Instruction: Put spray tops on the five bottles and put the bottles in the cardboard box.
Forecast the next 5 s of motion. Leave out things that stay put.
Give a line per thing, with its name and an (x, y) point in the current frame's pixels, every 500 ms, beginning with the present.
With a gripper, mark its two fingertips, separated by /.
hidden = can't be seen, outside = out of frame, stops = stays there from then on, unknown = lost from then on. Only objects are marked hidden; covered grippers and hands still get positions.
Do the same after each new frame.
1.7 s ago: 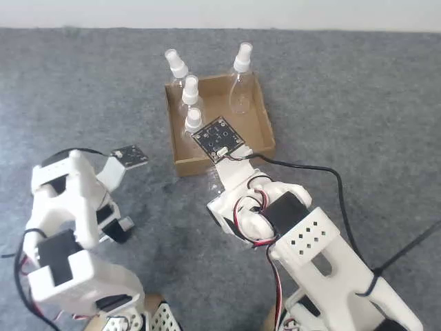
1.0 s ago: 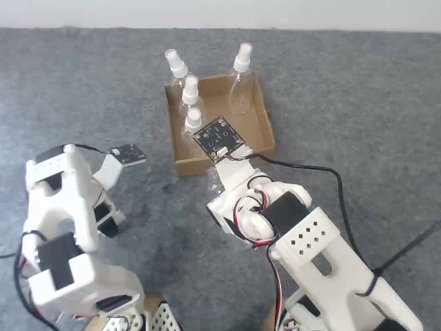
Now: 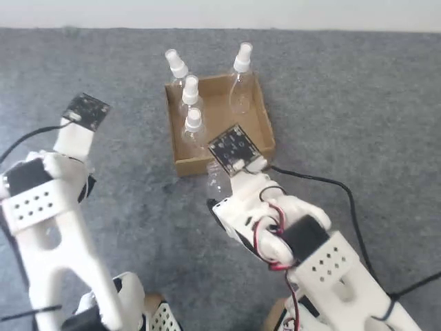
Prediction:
clear plastic bottle: (220, 183) (217, 181) (216, 179) (217, 179) (214, 184) (209, 189) stops
white spray top with tube: hidden (76, 134) (80, 118) (92, 101) (110, 98) (125, 101) (130, 101) (135, 101) (146, 106) (178, 125) (183, 141)
left gripper: (80, 174)/(94, 179) (75, 142)/(91, 142) (72, 114)/(93, 107) (79, 97)/(106, 85) (95, 95)/(125, 82) (111, 98)/(143, 87) (116, 98)/(147, 87) (120, 97)/(152, 86) (132, 100)/(163, 91) (166, 118)/(195, 115) (172, 130)/(201, 131)
right gripper: (207, 200)/(237, 179) (203, 195)/(234, 175) (201, 190)/(232, 171) (201, 189)/(231, 167) (196, 192)/(224, 167) (190, 197)/(215, 170) stops

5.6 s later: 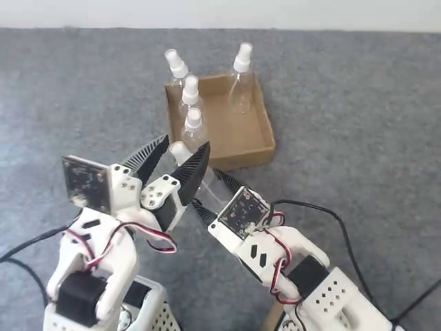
clear plastic bottle: (209, 189) (206, 184) (201, 185) (198, 185) (203, 174) (227, 156) (243, 130) (243, 116) (244, 113) (244, 117) (245, 118)
white spray top with tube: (187, 160) (188, 158) (189, 165) (203, 182) (211, 173) (233, 152) (247, 118) (243, 95) (242, 91) (241, 95) (243, 96)
left gripper: (167, 134)/(209, 141) (96, 128)/(137, 121) (143, 141)/(176, 145) (158, 141)/(196, 147) (101, 140)/(137, 134) (70, 157)/(104, 143) (76, 162)/(107, 147) (79, 164)/(109, 149) stops
right gripper: (190, 197)/(214, 169) (186, 190)/(213, 161) (182, 194)/(208, 164) (182, 197)/(207, 166) (191, 187)/(220, 159) (212, 165)/(244, 142) (227, 134)/(261, 116) (230, 121)/(262, 109) (232, 119)/(263, 109) (232, 122)/(263, 112) (235, 123)/(265, 112)

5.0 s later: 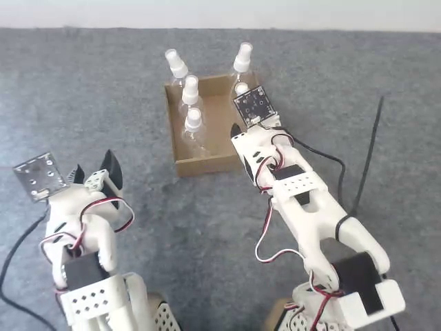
clear plastic bottle: (245, 118) (249, 122) (251, 124) stops
white spray top with tube: (243, 96) (249, 100) stops
left gripper: (79, 164)/(109, 149) (79, 164)/(109, 149) (79, 164)/(109, 149) (79, 164)/(109, 149) (81, 163)/(107, 150) (91, 156)/(96, 155) (95, 152)/(99, 152) (102, 153)/(106, 153) (107, 159)/(111, 159) (114, 168)/(118, 168) (122, 182)/(127, 181)
right gripper: (235, 123)/(265, 112) (237, 121)/(275, 107) (239, 129)/(282, 111) (244, 137)/(291, 117) (251, 145)/(299, 125) (254, 143)/(295, 130) (261, 140)/(286, 132) (276, 134)/(284, 133) (291, 143)/(299, 142) (305, 154)/(313, 154) (306, 170)/(313, 170)

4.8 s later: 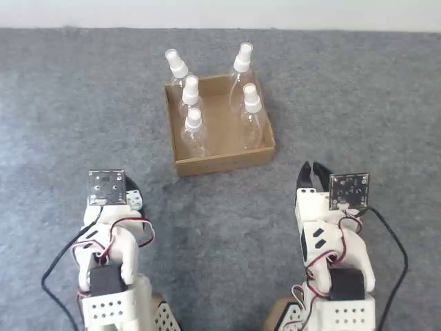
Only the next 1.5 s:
left gripper: (118, 174)/(123, 174) (128, 192)/(133, 192) (134, 208)/(139, 207) (136, 214)/(141, 213)
right gripper: (307, 161)/(314, 161) (303, 183)/(310, 184) (300, 207)/(308, 208) (300, 222)/(307, 223)

